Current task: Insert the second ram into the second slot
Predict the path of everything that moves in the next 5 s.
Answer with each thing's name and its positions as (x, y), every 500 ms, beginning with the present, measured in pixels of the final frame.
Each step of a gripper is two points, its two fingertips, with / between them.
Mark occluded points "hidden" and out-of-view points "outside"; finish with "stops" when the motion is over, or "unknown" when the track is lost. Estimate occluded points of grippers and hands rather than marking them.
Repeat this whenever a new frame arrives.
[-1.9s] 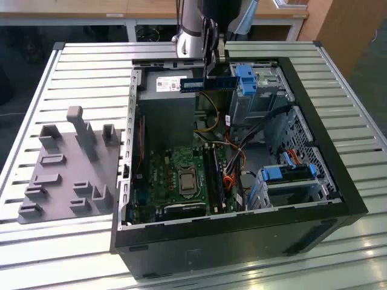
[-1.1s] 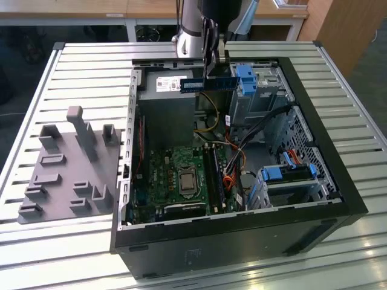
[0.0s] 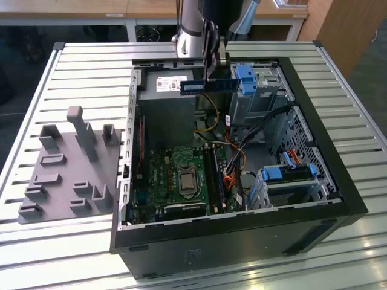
blue RAM stick: (210, 87) (210, 88) (211, 89) (211, 91) (211, 92) (212, 93) (212, 94) stops
black robot gripper: (210, 86)/(210, 84) (211, 88)/(210, 85) (211, 89)/(211, 86) (211, 90)/(211, 87) (212, 91)/(211, 89) (212, 93)/(211, 90) (212, 94)/(211, 92) (212, 95)/(212, 93) stops

